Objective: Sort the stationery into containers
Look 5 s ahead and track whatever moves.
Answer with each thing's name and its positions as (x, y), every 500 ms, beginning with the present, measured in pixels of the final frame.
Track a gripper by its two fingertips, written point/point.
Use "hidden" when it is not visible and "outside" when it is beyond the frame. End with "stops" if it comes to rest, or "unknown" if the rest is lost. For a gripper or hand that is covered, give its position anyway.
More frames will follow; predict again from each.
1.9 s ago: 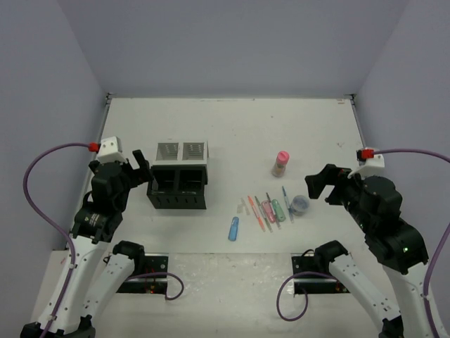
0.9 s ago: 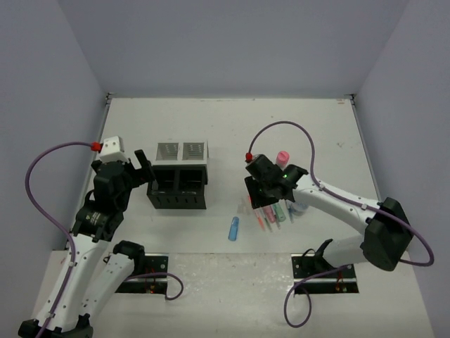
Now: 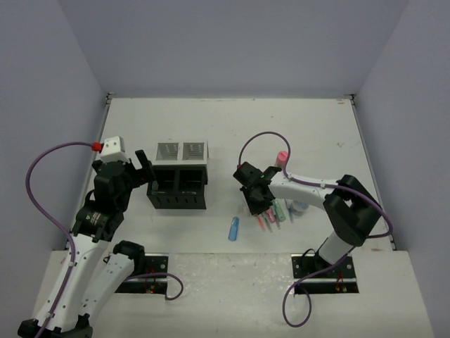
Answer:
orange highlighter pen: (256, 213) (256, 213) (273, 194) (297, 191) (302, 195) (298, 196) (296, 196) (295, 196) (277, 201) (258, 207) (254, 203)
clear pen cap: (243, 202) (243, 202) (243, 202) (243, 202) hidden hidden hidden hidden hidden hidden (259, 158)
robot's left gripper: (122, 168)/(150, 162) (124, 169)/(151, 163) (165, 131)/(193, 133) (226, 178)/(250, 185) (237, 194)/(250, 194) (235, 200)/(244, 199) (240, 199)/(245, 198) (241, 199)/(244, 199) (245, 194)/(245, 194) (253, 147)/(253, 147) (261, 155)/(261, 155)
robot's right gripper: (255, 214)/(258, 213) (256, 215)/(257, 214) (264, 198)/(266, 197) (302, 195)/(304, 195) (301, 198)/(303, 198) (297, 198)/(299, 198) (295, 198)/(297, 198) (294, 199)/(296, 198) (293, 198)/(295, 198) (258, 211)/(259, 210) (249, 208)/(250, 207)

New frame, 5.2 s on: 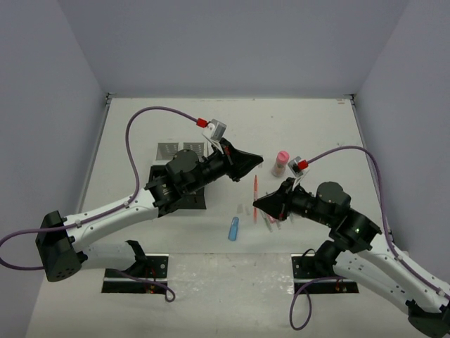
orange highlighter pen: (255, 199) (259, 194) (259, 193) (259, 193) (259, 193) (261, 191) (260, 187) (258, 187) (257, 188) stops
robot's left gripper: (261, 157)/(261, 157) (260, 159)/(260, 159) (260, 159)/(260, 159) (260, 157)/(260, 157) (261, 162)/(262, 162) (262, 164)/(262, 164) (261, 166)/(263, 168) (264, 169)/(265, 170) (265, 170)/(266, 171) (260, 163)/(269, 174) (259, 150)/(268, 157)
robot's right gripper: (254, 202)/(255, 201) (258, 197)/(259, 196) (257, 196)/(258, 196) (257, 197)/(258, 196) (257, 197)/(258, 196) (259, 194)/(260, 194) (258, 191)/(259, 190) (257, 191)/(258, 190) (249, 189)/(253, 186) (247, 189)/(248, 188) (247, 190)/(248, 189)

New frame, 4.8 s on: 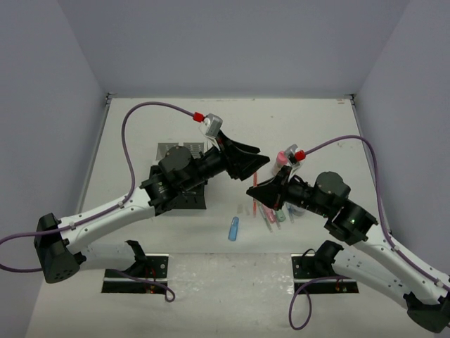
orange highlighter pen: (255, 191) (255, 191) (256, 190) (257, 183) (271, 195) (295, 221) (314, 242) stops
thin green pen: (263, 214) (263, 214) (263, 214) (263, 214) (261, 214) (257, 214) (252, 215) (250, 215) stops
robot's left gripper: (259, 149)/(269, 158) (262, 154)/(266, 158) (265, 158)/(266, 159) (265, 157)/(265, 157) (261, 151)/(261, 151) (264, 184)/(264, 184) (248, 161)/(248, 161) (212, 167)/(237, 173) (161, 169)/(190, 171) (150, 181)/(179, 183) (149, 180)/(178, 182)
robot's right gripper: (247, 190)/(248, 189) (247, 190)/(249, 189) (249, 189)/(250, 188) (250, 184)/(252, 183) (253, 174)/(254, 173) (256, 150)/(256, 150) (267, 161)/(270, 161) (279, 175)/(300, 186) (300, 206)/(311, 224) (300, 226)/(308, 241) (303, 235)/(310, 247)

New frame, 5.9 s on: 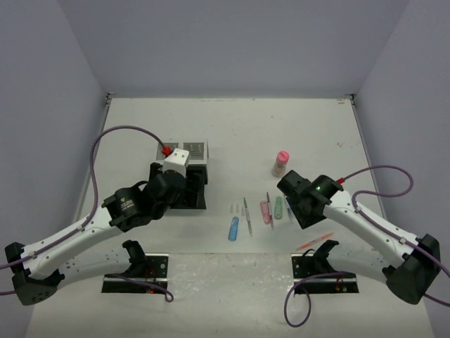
orange highlighter pen: (314, 242) (314, 242) (314, 242) (314, 242) (314, 242) (314, 242) hidden hidden hidden hidden (276, 192)
clear pen cap: (330, 235) (330, 235) (330, 235) (330, 235) hidden hidden hidden hidden hidden hidden (289, 176)
robot's left gripper: (170, 182)/(197, 190) (252, 202)/(268, 214) (305, 217)/(312, 224) (311, 224)/(315, 229) (309, 242)/(313, 248) (309, 241)/(312, 246) (309, 234)/(312, 240) (309, 235)/(309, 236) (300, 232)/(300, 233) (301, 216)/(301, 217) (278, 198)/(278, 198)
robot's right gripper: (294, 206)/(302, 221) (332, 169)/(346, 192) (362, 182)/(377, 198) (358, 184)/(376, 198) (357, 185)/(374, 198) (357, 183)/(373, 196) (356, 183)/(372, 195) (357, 183)/(373, 195) (358, 182)/(373, 193) (362, 178)/(377, 187) (339, 176)/(357, 177)

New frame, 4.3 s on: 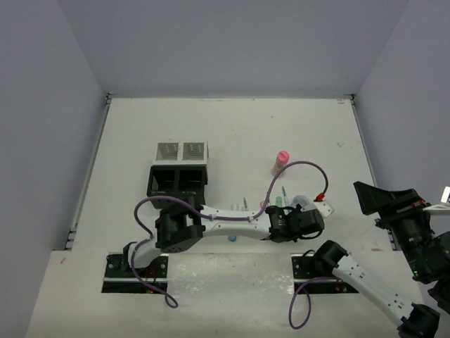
orange highlighter pen: hidden hidden (263, 187) (243, 180) (243, 182) (242, 177) (226, 150) (183, 126) (210, 150) (218, 157) (219, 157)
clear pen cap: hidden hidden (275, 168) (253, 156) (253, 158) (251, 153) (229, 126) (180, 104) (215, 128) (225, 135) (223, 137)
robot's left gripper: (295, 225)/(295, 225) (290, 206)/(290, 207) (255, 183)/(255, 184) (238, 181)/(239, 181) (242, 184)/(243, 184) (243, 184)/(244, 185) (208, 131)/(209, 132) (178, 123)/(178, 123) (211, 153)/(211, 153) (217, 160)/(218, 160) (218, 161)/(218, 161)
robot's right gripper: (358, 180)/(373, 190) (357, 175)/(374, 183) (296, 186)/(313, 176) (278, 194)/(289, 178) (274, 197)/(283, 179) (273, 197)/(282, 180) (277, 193)/(288, 177) (283, 195)/(295, 179) (243, 167)/(257, 160) (222, 145)/(238, 138) (216, 143)/(226, 141)

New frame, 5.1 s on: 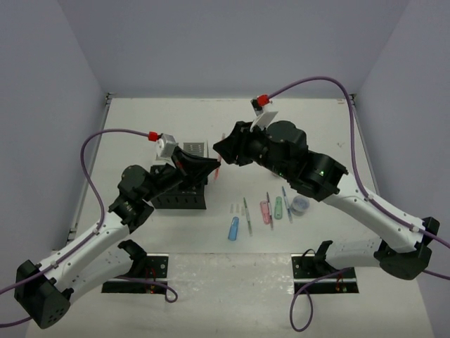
orange highlighter pen: (219, 157) (216, 157) (207, 161) hidden (217, 157) hidden hidden (187, 149) stops
clear pen cap: (223, 137) (220, 134) (207, 139) hidden hidden hidden hidden hidden (184, 141) stops
robot's left gripper: (219, 161)/(219, 161) (219, 155)/(222, 160) (224, 154)/(229, 160) (223, 155)/(228, 161) (220, 149)/(221, 149) (193, 124)/(194, 124) (188, 139)/(190, 139) (172, 140)/(196, 136) (146, 134)/(172, 125) (144, 163)/(171, 157) (148, 165)/(175, 161)
robot's right gripper: (215, 145)/(223, 143) (219, 141)/(220, 141) (206, 145)/(207, 144) (215, 144)/(216, 144) (206, 143)/(237, 134) (279, 146)/(307, 142) (270, 177)/(295, 171) (257, 180)/(283, 176) (249, 195)/(266, 194) (248, 214)/(256, 213) (248, 219)/(253, 219)

